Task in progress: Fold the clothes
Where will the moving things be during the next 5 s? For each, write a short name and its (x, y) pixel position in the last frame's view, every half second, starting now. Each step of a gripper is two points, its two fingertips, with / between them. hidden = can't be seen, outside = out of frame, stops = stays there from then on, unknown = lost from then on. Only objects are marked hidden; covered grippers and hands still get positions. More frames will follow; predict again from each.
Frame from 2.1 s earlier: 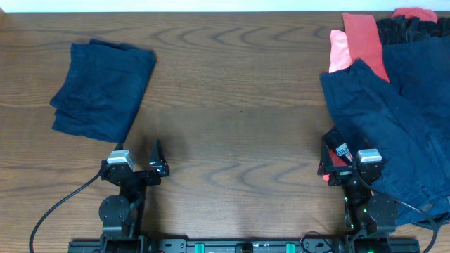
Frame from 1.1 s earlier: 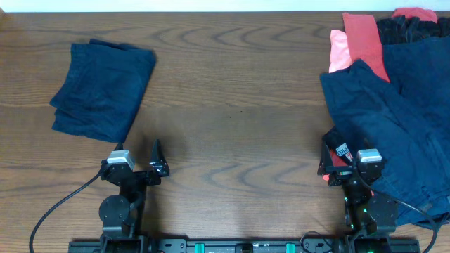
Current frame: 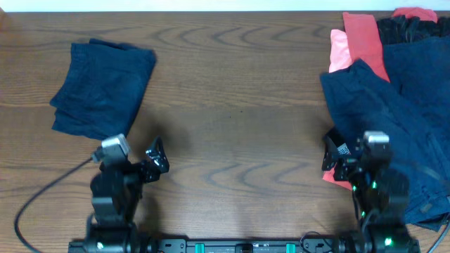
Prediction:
navy blue shorts: (402, 123) (402, 123) (402, 123) (403, 122) (403, 121) (404, 119) (352, 95) (330, 102) (327, 104) stops
robot's left gripper: (128, 145)/(160, 138) (132, 143)/(164, 133) (133, 145)/(165, 135) (133, 145)/(165, 135) (133, 145)/(165, 135) (133, 144)/(165, 134) (133, 143)/(165, 133) (139, 142)/(170, 133) (192, 149)/(219, 142) (249, 168)/(275, 160) (283, 172)/(284, 172)
robot's right gripper: (328, 137)/(366, 137) (325, 121)/(361, 120) (338, 127)/(357, 126) (334, 126)/(356, 127) (338, 125)/(354, 126) (348, 114)/(348, 114) (267, 86)/(269, 86) (234, 95)/(247, 90) (317, 100)/(352, 104) (360, 111)/(397, 124) (364, 113)/(400, 126)

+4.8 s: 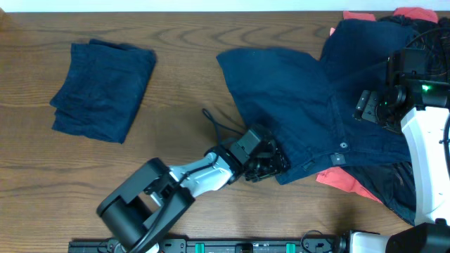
navy blue shorts: (327, 104) (295, 111) (229, 126) (221, 130) (215, 131) (211, 131) (211, 131) (211, 131) (222, 124) (233, 122) (231, 135)
black patterned jersey: (404, 119) (402, 120) (398, 121) (398, 121) (406, 119) (418, 118) (418, 122) stops
robot's left gripper: (275, 173)/(290, 168) (244, 177)/(245, 177) (140, 137)/(141, 137) (141, 149)/(155, 134) (186, 163)/(205, 156) (192, 187)/(217, 178) (199, 207)/(222, 190) (207, 210)/(228, 190) (213, 177)/(214, 176) (181, 155)/(182, 155) (154, 182)/(174, 169)
robot's right gripper: (364, 113)/(401, 126) (363, 114)/(398, 126) (344, 120)/(375, 126) (344, 132)/(344, 132) (340, 143)/(341, 144) (396, 163)/(400, 169) (343, 121)/(358, 129) (301, 123)/(313, 126) (334, 130)/(334, 130) (361, 158)/(361, 158) (308, 120)/(320, 121)

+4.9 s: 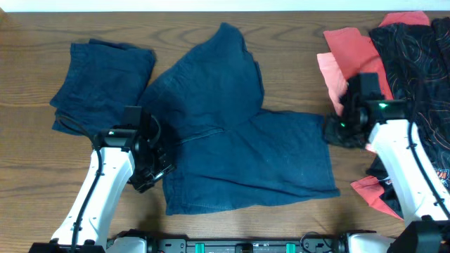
navy blue shorts: (231, 135) (231, 135) (231, 135) (231, 135) (245, 129) (253, 129) (253, 129) (253, 129) (251, 129) (248, 130) (239, 125)
robot's left gripper: (155, 182)/(174, 169) (154, 180)/(174, 167) (154, 177)/(174, 164) (154, 177)/(174, 164) (155, 172)/(175, 159) (156, 185)/(181, 169) (183, 216)/(202, 198) (201, 195)/(202, 194) (199, 197)/(199, 196) (197, 201)/(197, 200) (188, 194)/(188, 194)
robot's right gripper: (322, 132)/(331, 134) (283, 80)/(295, 82) (263, 72)/(272, 74) (255, 76)/(255, 76) (306, 75)/(308, 76) (334, 109)/(348, 113) (339, 130)/(354, 137) (330, 167)/(342, 175) (315, 193)/(335, 214) (325, 201)/(325, 201) (331, 168)/(331, 168)

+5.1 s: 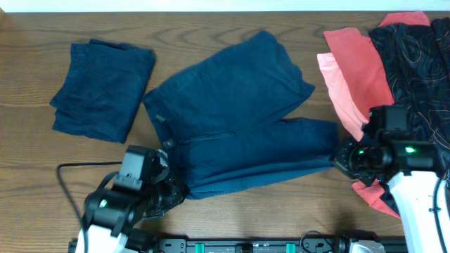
navy blue shorts: (236, 123) (234, 126) (236, 112) (224, 111) (224, 112) (224, 112) (253, 116) (260, 119) (260, 122) (239, 129) (215, 136)
robot's left gripper: (186, 191)/(187, 190) (189, 192)/(189, 191) (173, 145)/(174, 144) (148, 126)/(149, 124) (136, 131)/(144, 114) (141, 157)/(153, 136) (140, 155)/(159, 130) (177, 142)/(200, 128) (194, 143)/(195, 143) (179, 129)/(180, 128) (179, 128)/(180, 127)
robot's right gripper: (336, 162)/(336, 162) (352, 130)/(352, 130) (320, 71)/(320, 71) (277, 54)/(277, 54) (264, 69)/(278, 68) (276, 101)/(280, 101) (329, 122)/(329, 122) (324, 103)/(341, 106) (312, 103)/(317, 104) (246, 135)/(246, 135) (197, 160)/(197, 160)

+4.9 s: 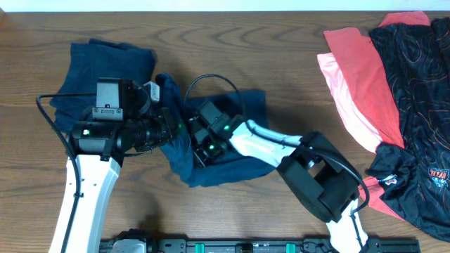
navy blue shorts: (214, 136) (218, 136) (225, 136) (232, 136) (239, 136) (238, 139) (234, 141) (229, 144) (228, 138) (226, 133) (140, 84)
robot's left gripper: (179, 127)/(180, 127) (180, 128)/(180, 128) (209, 127)/(210, 127) (240, 103)/(247, 103) (208, 90)/(217, 88) (196, 135)/(205, 133) (192, 162)/(206, 158) (187, 115)/(217, 116) (199, 126)/(220, 126) (201, 110)/(202, 110) (85, 65)/(88, 63)
robot's right gripper: (193, 161)/(193, 161) (263, 121)/(263, 121) (280, 142)/(280, 142) (293, 150)/(293, 150) (283, 113)/(283, 113) (257, 169)/(258, 168) (275, 135)/(277, 134) (284, 109)/(291, 108) (289, 114)/(295, 113) (296, 118)/(299, 117) (310, 110)/(317, 110)

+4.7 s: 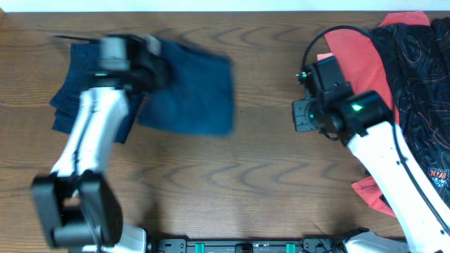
navy blue shorts: (187, 89) (109, 81) (105, 83) (104, 84) stops
robot's left gripper: (159, 70)/(160, 70) (61, 88)/(85, 71) (109, 79)/(138, 67) (159, 148)/(193, 147) (152, 143)/(188, 146) (133, 154)/(172, 161) (133, 155)/(172, 161) (133, 155)/(172, 161) (133, 155)/(172, 161) (133, 155)/(172, 161) (131, 158)/(170, 163)
robot's right gripper: (304, 113)/(310, 112) (310, 110)/(317, 110) (300, 97)/(322, 98) (315, 128)/(351, 137) (326, 125)/(364, 131) (336, 169)/(376, 173) (335, 176)/(375, 180) (337, 157)/(377, 158) (324, 141)/(362, 140) stops

